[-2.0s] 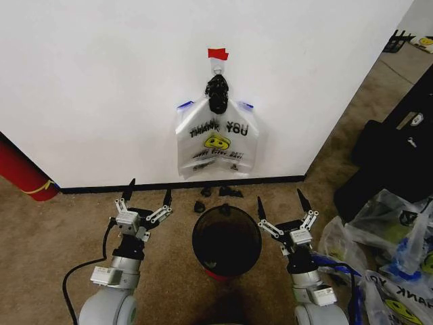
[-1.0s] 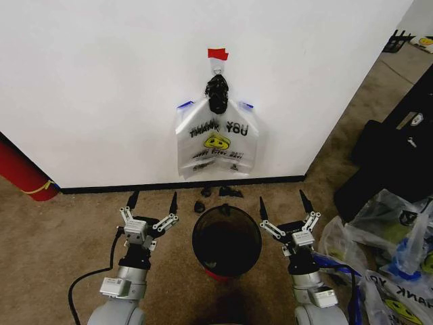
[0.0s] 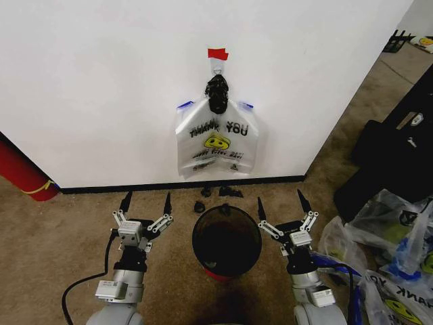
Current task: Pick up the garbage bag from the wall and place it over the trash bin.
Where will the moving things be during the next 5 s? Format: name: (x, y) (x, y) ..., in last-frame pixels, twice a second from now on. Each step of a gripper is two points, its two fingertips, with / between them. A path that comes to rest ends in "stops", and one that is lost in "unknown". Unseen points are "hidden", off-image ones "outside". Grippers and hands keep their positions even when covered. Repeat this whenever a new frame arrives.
translucent plastic bag with blue handles: (217, 137) (217, 137) (217, 137) (217, 137) (217, 137) (217, 137) (217, 137) (217, 138) (218, 139) (222, 140) (234, 149)
robot's left gripper: (132, 191)/(168, 194) (133, 191)/(168, 194) (133, 191)/(168, 194) (140, 193)/(174, 197) (136, 194)/(170, 198) (138, 194)/(171, 198) (139, 195)/(172, 199) (139, 197)/(172, 201) (137, 197)/(170, 201) (134, 198)/(170, 202) (133, 197)/(169, 201)
robot's right gripper: (296, 192)/(261, 200) (294, 193)/(260, 201) (292, 192)/(258, 201) (284, 156)/(252, 161) (241, 121)/(215, 124) (232, 111)/(210, 111) (223, 109)/(211, 110) (216, 108)/(214, 109) (214, 120)/(214, 120) (228, 164)/(228, 164) (234, 195)/(234, 195)

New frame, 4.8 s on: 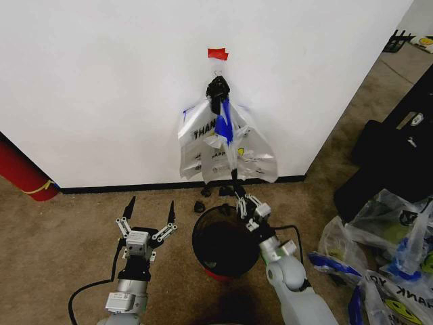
translucent plastic bag with blue handles: (234, 147) (235, 152) (238, 162) (241, 167) (236, 156) (230, 153) (224, 149) stops
robot's right gripper: (233, 181)/(233, 181) (237, 207)/(236, 207) (250, 222)/(250, 222) (261, 239)/(261, 239) (261, 206)/(261, 206) (273, 204)/(268, 214) (282, 171)/(262, 190) (246, 155)/(233, 178) (230, 155)/(223, 172) (239, 157)/(236, 162) (254, 151)/(253, 151)

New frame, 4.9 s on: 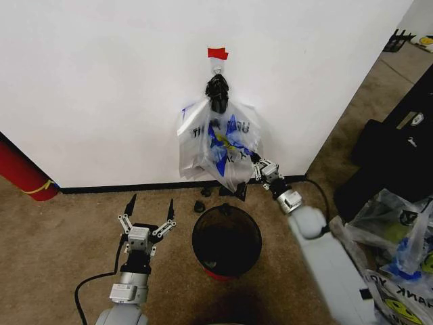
translucent plastic bag with blue handles: (224, 148) (223, 148) (221, 147) (221, 147) (220, 146) (218, 146) (219, 151) (220, 160) (210, 170) (215, 179) (216, 183)
robot's left gripper: (136, 195)/(171, 200) (156, 176)/(190, 187) (185, 157)/(212, 175) (198, 147)/(215, 167) (196, 151)/(206, 165) (194, 156)/(196, 159) (193, 165)/(193, 165) (175, 178)/(175, 178) (146, 189)/(146, 189) (143, 181)/(143, 181) (147, 186)/(147, 186)
robot's right gripper: (250, 151)/(250, 151) (257, 155)/(257, 155) (255, 155)/(255, 155) (246, 158)/(246, 158) (245, 157)/(245, 156) (244, 156)/(244, 156) (249, 160)/(249, 160) (267, 189)/(267, 189) (269, 198)/(269, 198) (274, 189)/(273, 189) (280, 178)/(280, 178)

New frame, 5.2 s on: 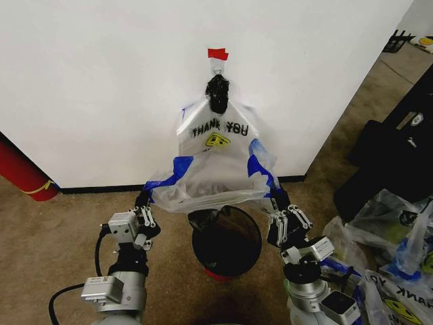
translucent plastic bag with blue handles: (216, 183) (221, 186) (215, 194) (212, 200) (218, 202) (223, 204) (226, 219) (237, 223) (240, 225) (235, 228) (232, 229)
robot's left gripper: (145, 188)/(146, 188) (148, 196)/(148, 196) (141, 190)/(141, 190) (141, 187)/(141, 187) (143, 188)/(143, 188) (166, 201)/(167, 201) (189, 223)/(189, 223) (211, 227)/(211, 227) (211, 226)/(211, 226) (196, 233)/(196, 233) (181, 233)/(181, 233)
robot's right gripper: (274, 184)/(274, 184) (285, 174)/(285, 175) (262, 188)/(262, 188) (258, 191)/(258, 191) (259, 191)/(259, 191) (270, 197)/(270, 197) (272, 211)/(272, 211) (283, 233)/(283, 233) (299, 228)/(299, 228) (280, 235)/(280, 235) (268, 236)/(268, 236)

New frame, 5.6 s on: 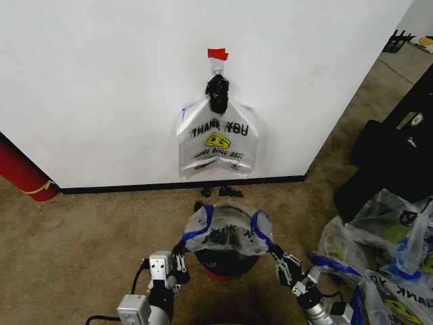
translucent plastic bag with blue handles: (229, 231) (231, 242) (228, 247) (227, 251) (225, 251) (228, 251) stops
robot's left gripper: (182, 238)/(182, 238) (183, 253)/(183, 253) (174, 264)/(175, 264) (175, 266)/(175, 266) (171, 268)/(171, 268) (171, 264)/(177, 265) (163, 264)/(186, 273) (159, 252)/(191, 264) (191, 177)/(219, 196) (209, 180)/(227, 197) (212, 196)/(225, 214)
robot's right gripper: (267, 242)/(267, 242) (276, 259)/(276, 259) (275, 271)/(275, 271) (273, 263)/(273, 263) (267, 260)/(266, 260) (278, 263)/(277, 265) (289, 259)/(284, 276) (295, 240)/(291, 278) (344, 160)/(320, 168) (386, 165)/(350, 158) (388, 179)/(353, 169)

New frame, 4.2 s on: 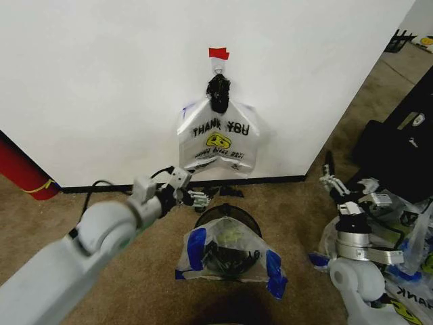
translucent plastic bag with blue handles: (229, 254) (229, 254) (229, 253) (228, 248) (226, 240) (224, 232) (222, 233) stops
black mesh trash bin: (227, 242) (227, 242) (227, 242) (224, 237) (219, 230) (213, 226) (210, 229) stops
robot's left gripper: (193, 170)/(217, 188) (216, 186)/(231, 204) (212, 198)/(222, 215) (214, 207)/(219, 213) (206, 203)/(206, 203) (182, 217)/(182, 217) (180, 224)/(180, 224) (178, 225)/(182, 224) (159, 192)/(177, 192) (206, 199)/(231, 218) (197, 204)/(210, 212)
robot's right gripper: (356, 154)/(327, 155) (389, 170)/(353, 162) (387, 183)/(351, 174) (381, 186)/(346, 177) (369, 186)/(335, 179) (351, 184)/(319, 179) (349, 185)/(317, 181) (342, 186)/(311, 182) (342, 188)/(311, 184) (324, 191)/(293, 194) (295, 204)/(266, 210)

